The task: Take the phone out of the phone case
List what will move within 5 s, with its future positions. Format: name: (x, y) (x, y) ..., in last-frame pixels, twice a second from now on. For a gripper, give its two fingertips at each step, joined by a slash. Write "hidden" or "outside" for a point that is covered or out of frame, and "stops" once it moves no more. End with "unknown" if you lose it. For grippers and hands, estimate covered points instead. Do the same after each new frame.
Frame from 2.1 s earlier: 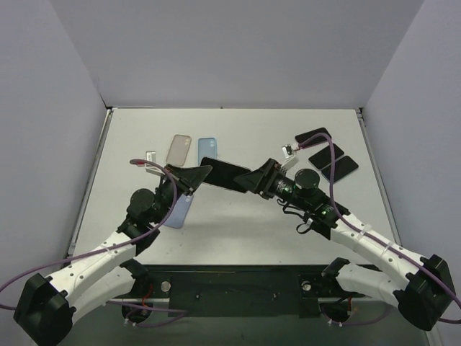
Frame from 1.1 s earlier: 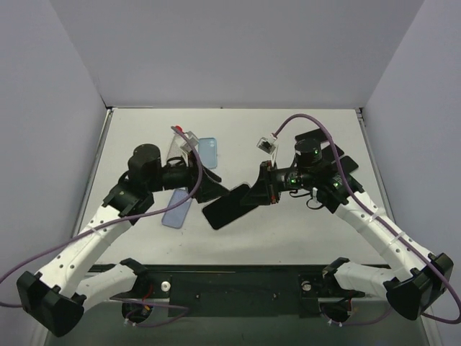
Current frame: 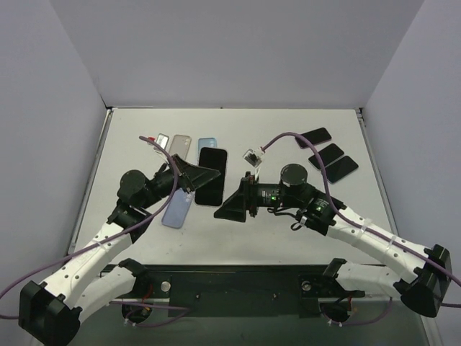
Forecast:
black smartphone: (211, 177) (207, 166) (205, 164) (207, 163) (207, 162) (206, 161) stops
clear phone case: (211, 177) (207, 166) (205, 164) (207, 163) (207, 162) (206, 161) stops
robot's left gripper: (219, 170)/(219, 170) (215, 158)/(215, 157) (212, 155)/(212, 154) (213, 152)/(213, 151) (214, 149)/(214, 149) (213, 150)/(213, 149) (213, 147)/(212, 147) (214, 150)/(212, 150) (218, 150)/(217, 149) (210, 149)/(210, 149) (207, 147)/(206, 146)
robot's right gripper: (215, 213)/(220, 206) (205, 197)/(207, 195) (204, 187)/(204, 187) (205, 192)/(206, 191) (215, 206)/(216, 202) (209, 197)/(209, 196) (212, 192)/(213, 188) (205, 203)/(203, 198) (213, 196)/(221, 189) (237, 185)/(244, 185) (214, 183)/(218, 186)

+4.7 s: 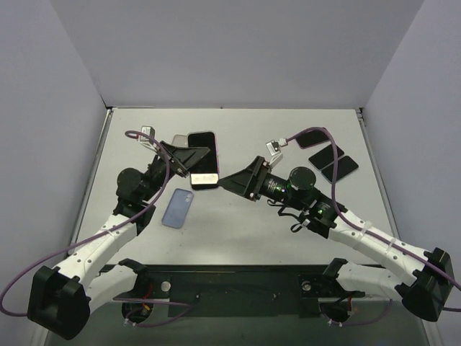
robot's left gripper: (209, 148)/(208, 147) (206, 147)/(205, 146) (205, 149)/(205, 148) (203, 147)/(203, 146) (202, 148)/(202, 147) (205, 151)/(204, 150) (203, 148)/(202, 147) (202, 151)/(201, 149) (200, 149)/(198, 148) (200, 150)/(199, 149) (203, 152)/(202, 150)
robot's right gripper: (218, 181)/(224, 185) (213, 185)/(217, 188) (211, 186)/(215, 188) (205, 185)/(210, 188) (210, 183)/(214, 185) (209, 179)/(214, 181) (210, 182)/(214, 184) (210, 185)/(214, 186) (209, 186)/(213, 187) (207, 185)/(210, 187) (209, 183)/(213, 184)

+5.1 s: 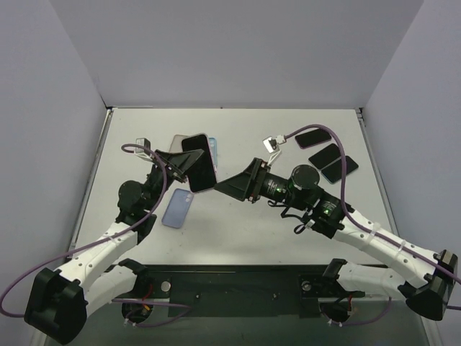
black smartphone: (199, 164) (200, 162) (198, 161) (196, 161) (194, 160) (194, 160) (194, 159) (194, 159) (196, 160) (203, 155) (212, 151)
clear phone case: (199, 164) (200, 162) (198, 161) (196, 161) (194, 160) (194, 160) (194, 159) (194, 159) (196, 160) (203, 155) (212, 151)
robot's left gripper: (203, 150)/(202, 149) (204, 149)/(202, 148) (202, 147)/(200, 146) (199, 149)/(197, 148) (198, 147)/(196, 146) (198, 147)/(197, 145) (198, 146)/(196, 145) (197, 146)/(196, 145) (198, 146)/(197, 145) (205, 146)/(205, 145) (215, 160)/(214, 160)
robot's right gripper: (215, 185)/(221, 185) (216, 194)/(220, 191) (211, 190)/(214, 189) (214, 190)/(218, 190) (213, 185)/(213, 186) (209, 181)/(209, 182) (207, 183)/(208, 184) (206, 183)/(208, 184) (207, 181)/(211, 183) (202, 165)/(205, 167) (213, 169)/(213, 170)

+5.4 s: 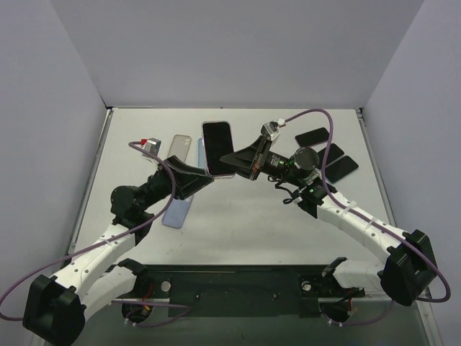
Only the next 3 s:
black smartphone: (218, 149) (218, 149) (242, 162) (309, 185) (349, 194) (353, 190) (350, 185)
clear phone case: (218, 149) (218, 150) (215, 163) (214, 194) (214, 207) stops
robot's left gripper: (215, 173)/(213, 177) (213, 171)/(212, 175) (211, 163)/(211, 163) (210, 214)/(210, 213) (199, 217)/(209, 215) (190, 197)/(207, 195) (190, 183)/(207, 182)
robot's right gripper: (220, 159)/(220, 161) (222, 157)/(221, 159) (225, 172)/(225, 173) (307, 186)/(309, 187) (347, 199)/(348, 201) (348, 187)/(349, 191) (353, 186)/(360, 206)

